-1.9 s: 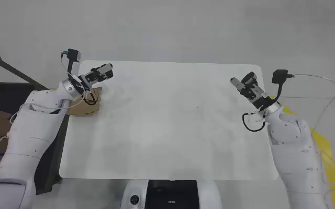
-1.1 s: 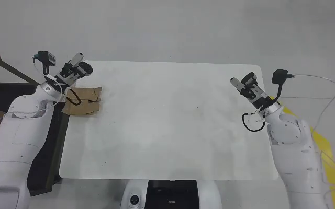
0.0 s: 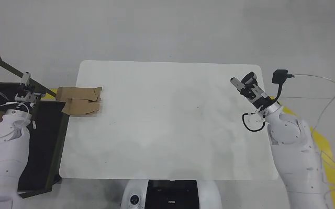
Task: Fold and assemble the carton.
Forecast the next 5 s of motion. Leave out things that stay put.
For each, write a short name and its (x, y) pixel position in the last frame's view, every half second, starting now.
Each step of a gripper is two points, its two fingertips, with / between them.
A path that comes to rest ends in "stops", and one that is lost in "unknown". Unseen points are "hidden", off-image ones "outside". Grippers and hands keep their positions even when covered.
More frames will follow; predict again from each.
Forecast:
brown cardboard carton: (80, 100) (80, 100) (80, 100) (79, 99) (78, 85) (97, 68) (132, 69) (160, 81) (161, 83) (162, 85) (164, 92)
robot's left gripper: (41, 89)/(26, 72) (51, 106)/(42, 87) (63, 106)/(57, 87) (67, 100)/(63, 88) (57, 78)/(57, 78) (77, 52)/(77, 51) (120, 46)/(120, 46) (154, 58)/(154, 58) (158, 61)/(158, 60) (158, 62)/(158, 62) (163, 69)/(163, 69)
robot's right gripper: (231, 80)/(244, 74) (231, 80)/(244, 74) (231, 80)/(244, 74) (231, 80)/(244, 74) (231, 80)/(244, 74) (231, 80)/(244, 74) (231, 80)/(244, 74) (231, 80)/(244, 74) (231, 80)/(244, 74) (226, 84)/(236, 77) (207, 95)/(204, 94)

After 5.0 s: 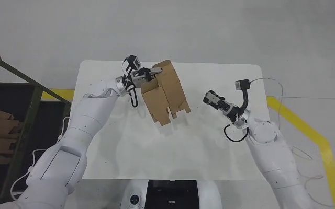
brown cardboard carton: (164, 92) (167, 95) (166, 95) (164, 95) (179, 77) (181, 73) (182, 73) (181, 80) (179, 90) (177, 100) (177, 99)
robot's left gripper: (163, 69)/(163, 69) (168, 71)/(168, 71) (170, 73)/(169, 72) (168, 71)/(166, 67) (156, 68)/(142, 51) (161, 78)/(151, 65) (168, 82)/(164, 73) (168, 74)/(167, 74) (159, 86)/(159, 86) (162, 96)/(162, 96) (163, 96)/(163, 96)
robot's right gripper: (207, 95)/(204, 94) (193, 101)/(187, 101) (183, 101)/(180, 102) (178, 104)/(178, 104) (192, 88)/(192, 88) (189, 84)/(189, 84) (190, 83)/(190, 84) (194, 81)/(192, 83) (204, 90)/(193, 96) (198, 95)/(190, 103) (190, 99)/(189, 99)

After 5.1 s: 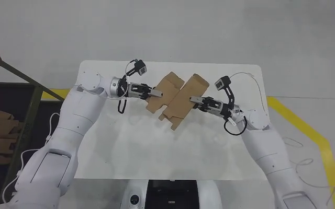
brown cardboard carton: (177, 99) (194, 77) (190, 77) (188, 78) (186, 76) (177, 78) (171, 86) (172, 90) (173, 91) (175, 90) (178, 92)
robot's left gripper: (163, 95)/(163, 95) (159, 75)/(153, 65) (162, 71)/(156, 61) (165, 74)/(162, 65) (170, 70)/(170, 70) (157, 65)/(157, 64) (157, 74)/(156, 74) (159, 76)/(159, 76) (160, 78)/(160, 78) (161, 75)/(160, 72) (157, 76)/(144, 60)
robot's right gripper: (190, 98)/(190, 98) (205, 81)/(205, 81) (197, 84)/(197, 85) (198, 85)/(198, 85) (197, 86)/(197, 86) (217, 85)/(205, 91) (217, 92)/(199, 99) (201, 97)/(191, 101) (193, 102)/(192, 102) (194, 101)/(193, 101) (196, 102)/(195, 102)

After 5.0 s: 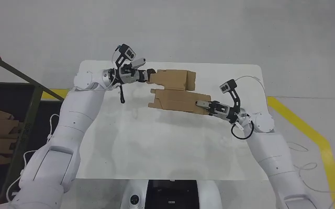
brown cardboard carton: (178, 92) (178, 92) (177, 92) (177, 92) (175, 95) (176, 94) (175, 93) (174, 94) (173, 96) (174, 98) (174, 99)
robot's left gripper: (157, 76)/(144, 60) (158, 75)/(143, 58) (156, 76)/(143, 60) (157, 77)/(143, 60) (159, 80)/(150, 66) (160, 80)/(153, 68) (162, 77)/(162, 76) (160, 71)/(159, 71) (163, 79)/(163, 79) (168, 83)/(168, 83) (168, 84)/(168, 84)
robot's right gripper: (196, 102)/(196, 102) (195, 103)/(195, 103) (195, 102)/(195, 102) (193, 102)/(193, 103) (192, 104)/(192, 104) (192, 103)/(192, 104) (192, 104)/(192, 104) (204, 96)/(198, 100) (212, 91)/(195, 96) (200, 91)/(185, 97) (202, 90)/(188, 96)

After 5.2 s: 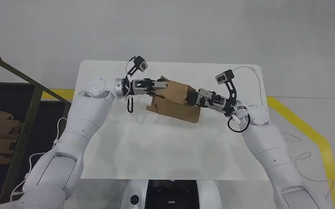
brown cardboard carton: (174, 100) (177, 101) (181, 102) (183, 102) (181, 102) (180, 102) (181, 101) (180, 103) (178, 104) (180, 102) (181, 101)
robot's left gripper: (168, 85)/(168, 85) (171, 88)/(171, 88) (173, 90)/(173, 90) (172, 89)/(172, 89) (169, 87)/(162, 76) (166, 84)/(156, 70) (167, 85)/(153, 67) (170, 84)/(155, 66) (175, 88)/(162, 70) (173, 85)/(160, 67) (169, 85)/(157, 68)
robot's right gripper: (201, 91)/(188, 97) (191, 94)/(184, 98) (187, 95)/(183, 97) (185, 96)/(185, 96) (185, 96)/(185, 96) (186, 95)/(186, 95) (186, 95)/(186, 95) (183, 97)/(183, 97) (179, 97)/(179, 97) (182, 96)/(182, 96) (186, 95)/(186, 95)

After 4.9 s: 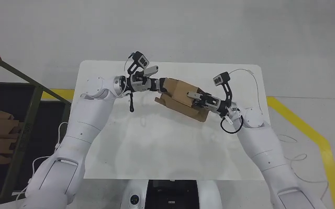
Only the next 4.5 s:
brown cardboard carton: (183, 99) (176, 109) (181, 100) (185, 92) (188, 85) (190, 88) (192, 90) (190, 90) (188, 90) (186, 89)
robot's left gripper: (169, 85)/(157, 68) (169, 86)/(157, 69) (170, 85)/(158, 70) (172, 89)/(161, 73) (175, 90)/(164, 74) (175, 90)/(164, 74) (167, 85)/(154, 69) (164, 84)/(151, 68) (169, 85)/(156, 67) (172, 86)/(159, 68)
robot's right gripper: (187, 93)/(187, 93) (180, 105)/(180, 105) (186, 95)/(186, 95) (193, 84)/(193, 84) (191, 84)/(191, 84) (192, 86)/(191, 86) (197, 85)/(197, 85) (198, 85)/(198, 85) (193, 87)/(193, 87) (190, 89)/(190, 89)

